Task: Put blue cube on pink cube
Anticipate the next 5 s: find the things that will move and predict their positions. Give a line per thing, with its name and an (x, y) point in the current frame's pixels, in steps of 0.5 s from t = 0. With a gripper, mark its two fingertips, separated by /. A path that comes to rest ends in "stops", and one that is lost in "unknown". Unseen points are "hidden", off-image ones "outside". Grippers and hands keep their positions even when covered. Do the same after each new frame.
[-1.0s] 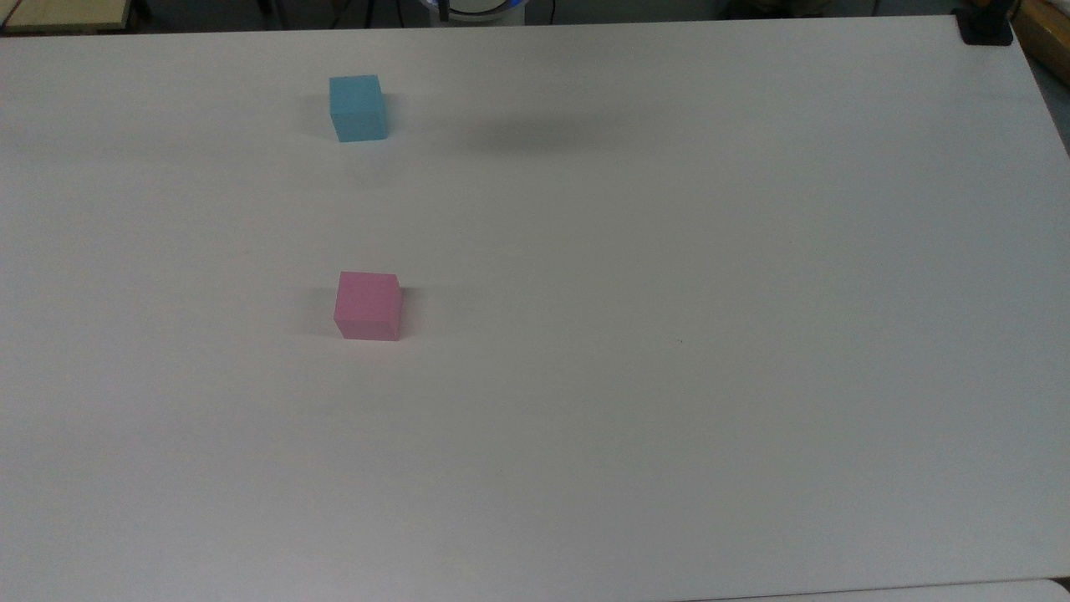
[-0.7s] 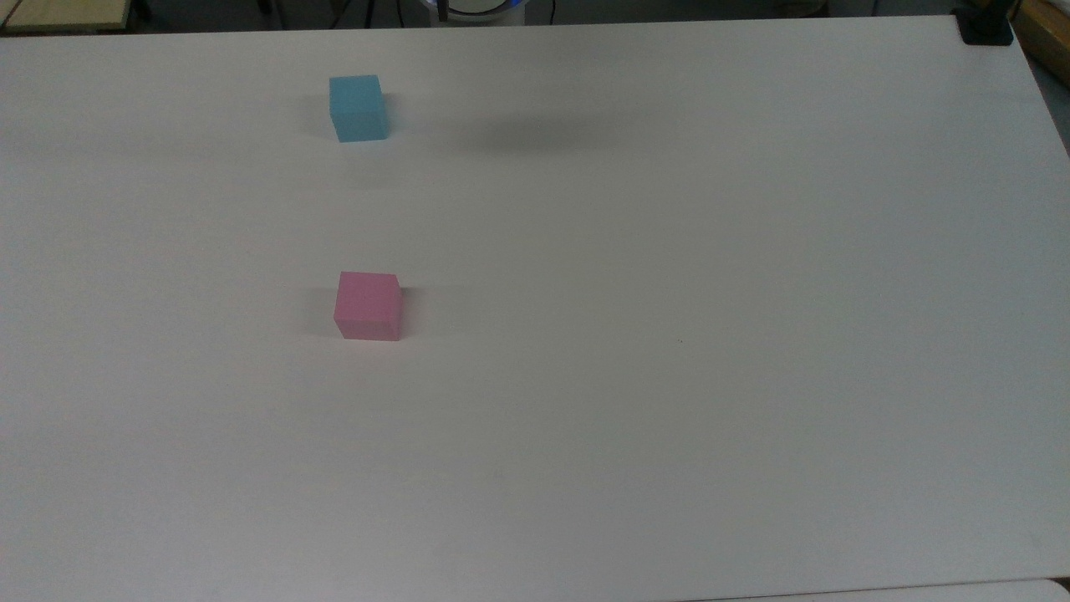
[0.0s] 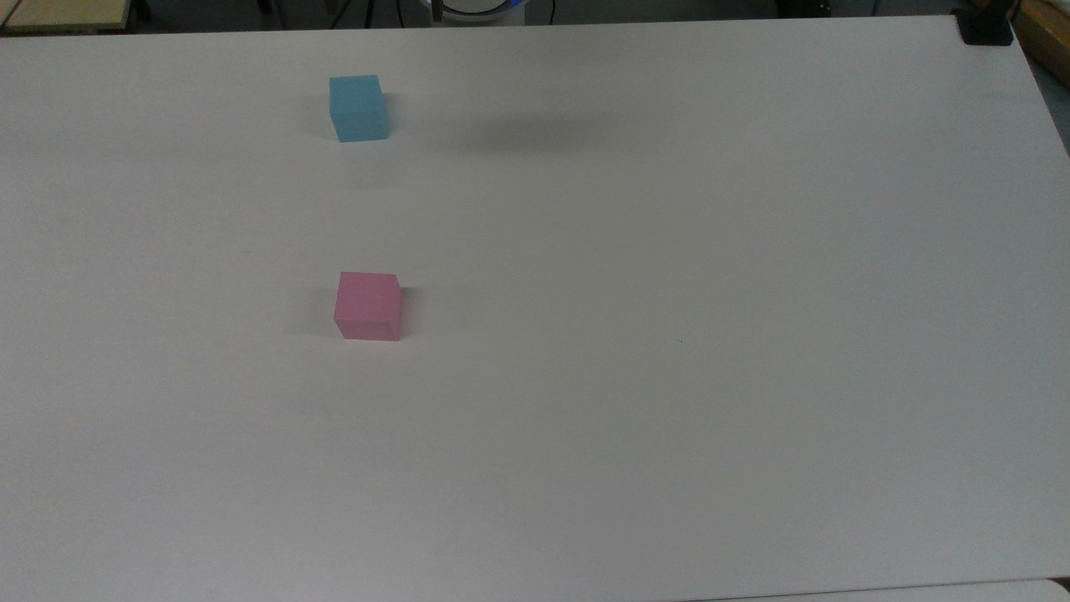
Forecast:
blue cube: (358, 109) (358, 109) (358, 109) (358, 109) (358, 109) (358, 109) (358, 109) (358, 109) (357, 109) (352, 105) (334, 65)
gripper: (337, 8)/(433, 14) outside outside outside outside (315, 54)/(387, 59) (305, 79)/(374, 78) (319, 91)/(385, 89) (325, 107)/(384, 105) (333, 110)/(377, 108) (311, 66)/(359, 65)

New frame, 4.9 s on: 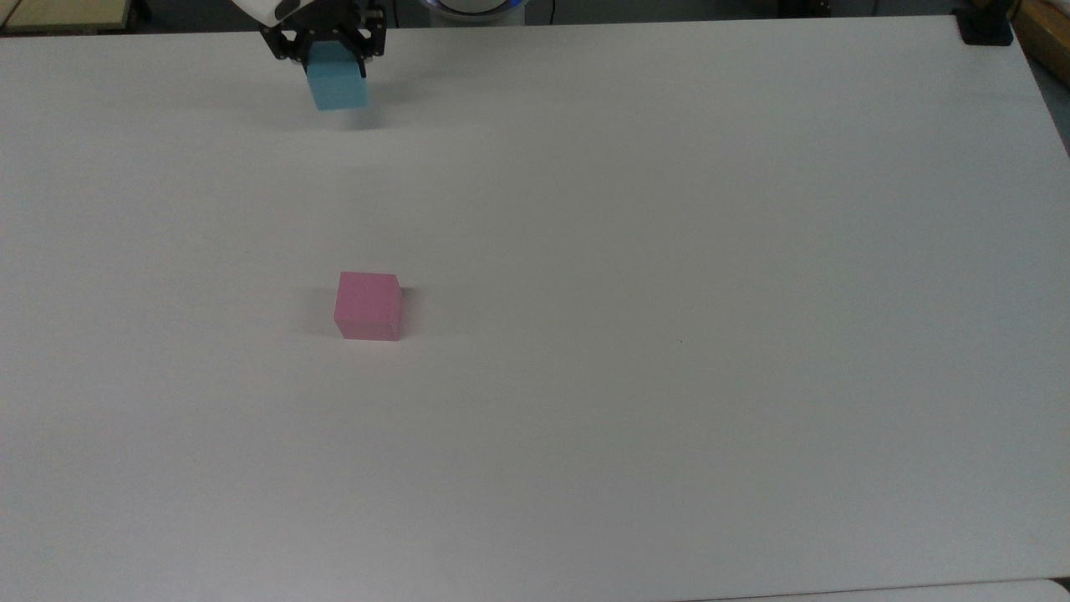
blue cube: (336, 75) (324, 9) (330, 0) (331, 63) (353, 176) (353, 229) (353, 266) (354, 282) stops
gripper: (315, 75)/(362, 74) outside outside (297, 56)/(359, 54) (322, 168)/(383, 168) (324, 224)/(382, 224) (322, 260)/(376, 263) (329, 274)/(381, 280) (329, 274)/(381, 281) (316, 270)/(393, 280) (307, 215)/(394, 225)

